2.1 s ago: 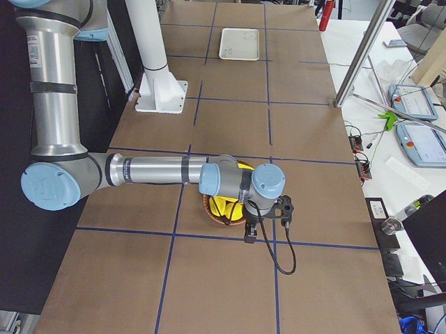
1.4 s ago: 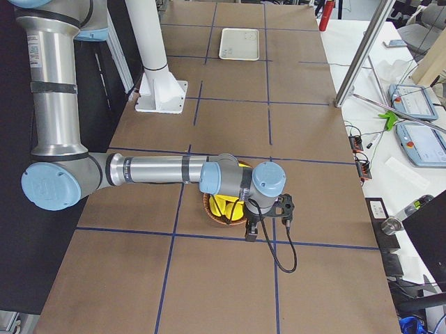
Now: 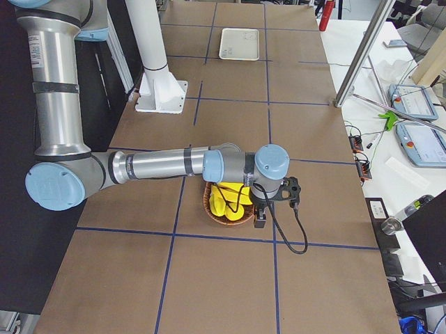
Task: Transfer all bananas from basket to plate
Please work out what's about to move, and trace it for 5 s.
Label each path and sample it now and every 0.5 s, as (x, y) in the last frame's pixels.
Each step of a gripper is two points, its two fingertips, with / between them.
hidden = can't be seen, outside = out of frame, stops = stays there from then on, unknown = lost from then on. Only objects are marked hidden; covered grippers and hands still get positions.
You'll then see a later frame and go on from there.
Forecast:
yellow banana: hidden hidden hidden (235, 168) (235, 168) (235, 168) (235, 168) (235, 168) (236, 167) (236, 167) (241, 156)
robot's right gripper: (256, 198)/(257, 222) (257, 194)/(259, 218) (259, 187)/(261, 210) (260, 160)/(261, 180) (250, 142)/(249, 161) (239, 142)/(235, 160) (228, 150)/(225, 167) (225, 155)/(221, 172) (225, 159)/(222, 173) (226, 165)/(225, 171) (230, 155)/(229, 162)

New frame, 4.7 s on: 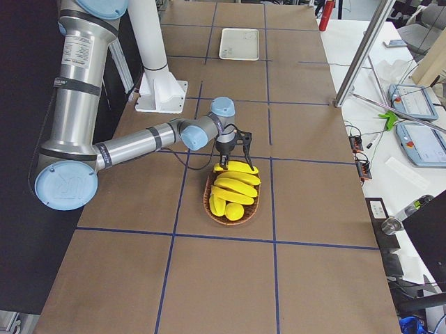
yellow banana: (236, 167) (244, 150) (248, 127) (251, 100) (251, 79) (245, 72) (240, 64) (235, 58) (235, 58) (235, 58) (244, 52)
robot's left gripper: outside outside (261, 1)/(261, 5) (265, 21)/(266, 23) (265, 36)/(268, 34) (261, 44)/(266, 36) (247, 51)/(253, 42) (236, 63)/(241, 55) (234, 64)/(238, 57) (235, 64)/(237, 60) (242, 62)/(244, 59)
robot's right gripper: (227, 163)/(226, 169) (232, 148)/(231, 154) (242, 123)/(241, 130) (244, 95)/(243, 101) (236, 73)/(235, 79) (223, 61)/(222, 67) (220, 58)/(220, 64) (221, 56)/(221, 63) (222, 56)/(221, 62) (222, 53)/(221, 63) (223, 47)/(221, 65)

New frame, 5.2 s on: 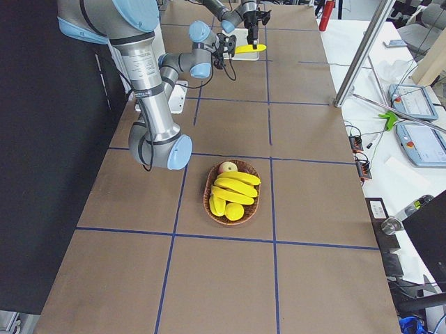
yellow banana: (249, 49) (248, 42) (247, 36) (245, 29) (245, 31) (245, 34) stops
robot's left gripper: (252, 54)/(254, 52) (256, 40)/(258, 39) (250, 33)/(251, 35) (246, 30)/(247, 32) (247, 32)/(247, 34) (245, 30)/(247, 34) (245, 30)/(247, 34) (247, 31)/(249, 35) stops
robot's right gripper: (226, 47)/(224, 65) (239, 57)/(236, 74) (251, 71)/(249, 87) (256, 74)/(253, 90) (257, 74)/(254, 90) (257, 75)/(254, 91) (257, 102)/(256, 119) (246, 143)/(247, 161) (238, 159)/(236, 178) (234, 163)/(230, 182) (228, 167)/(225, 184)

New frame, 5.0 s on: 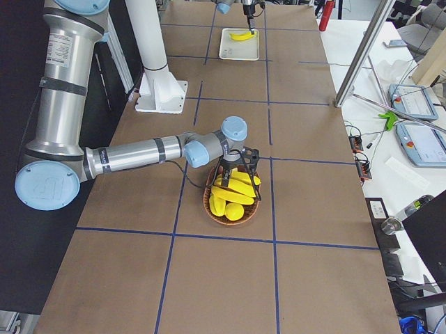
yellow banana: (236, 186) (236, 186) (236, 186) (236, 186) (237, 184) (237, 182) (238, 180) (245, 163) (255, 141) (250, 118) (245, 95)
robot's left gripper: (250, 32)/(252, 36) (250, 32)/(252, 36) (250, 32)/(252, 36) (250, 32)/(252, 36) (250, 32)/(252, 36) (250, 32)/(251, 36) (250, 32)/(252, 36) (250, 32)/(252, 36) (251, 33)/(253, 36) (258, 35)/(262, 35) (255, 43)/(259, 39)
robot's right gripper: (228, 166)/(225, 184) (228, 171)/(225, 186) (229, 173)/(226, 188) (228, 174)/(226, 189) (228, 175)/(225, 189) (228, 178)/(226, 190) (228, 177)/(227, 184) (232, 156)/(231, 164) (244, 135)/(244, 142) (249, 100)/(247, 107) (236, 76)/(234, 82)

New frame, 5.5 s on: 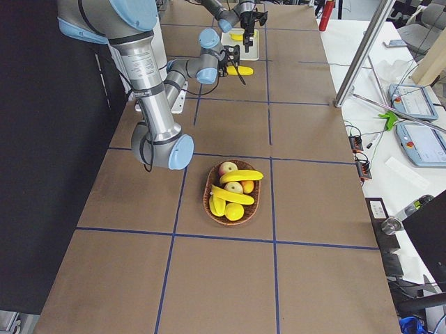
yellow banana: (239, 70) (239, 68) (238, 65) (238, 63) (243, 60) (247, 56) (245, 51) (242, 45) (242, 41) stops
robot's left gripper: (246, 54)/(250, 48) (240, 62)/(244, 57) (235, 67)/(239, 63) (236, 69)/(238, 67) (239, 68)/(241, 67) (249, 65)/(250, 65) (248, 54)/(249, 56) (243, 46)/(244, 48) (243, 40)/(244, 42) (245, 36)/(247, 42) (247, 35)/(250, 42)
robot's right gripper: (227, 67)/(226, 74) (225, 61)/(225, 68) (225, 60)/(225, 67) (225, 60)/(225, 67) (224, 54)/(224, 70) (221, 52)/(221, 68) (229, 62)/(227, 77) (239, 79)/(239, 95) (243, 92)/(244, 107) (243, 99)/(244, 114) (243, 112)/(245, 128)

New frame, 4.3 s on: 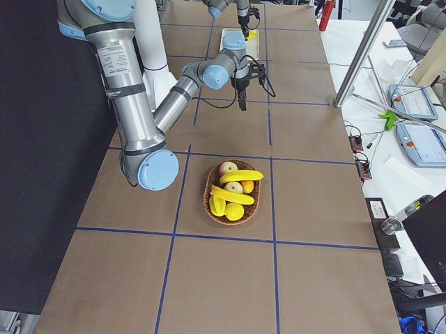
yellow banana: (233, 196) (233, 196) (233, 196) (233, 196) (233, 196) (233, 196) (233, 196) (233, 195) (237, 191) (242, 174) (247, 143)
robot's left gripper: (244, 39)/(245, 42) (246, 35)/(249, 42) (247, 36)/(250, 42) (249, 39)/(253, 43) (249, 40)/(253, 45) stops
robot's right gripper: (243, 95)/(244, 110) (244, 103)/(245, 118) (241, 125)/(243, 141) (232, 149)/(234, 166) (227, 167)/(224, 186) (233, 178)/(225, 198) (231, 179)/(222, 199) (228, 181)/(220, 199) (227, 186)/(223, 195) (235, 170)/(231, 180) (244, 133)/(242, 143)

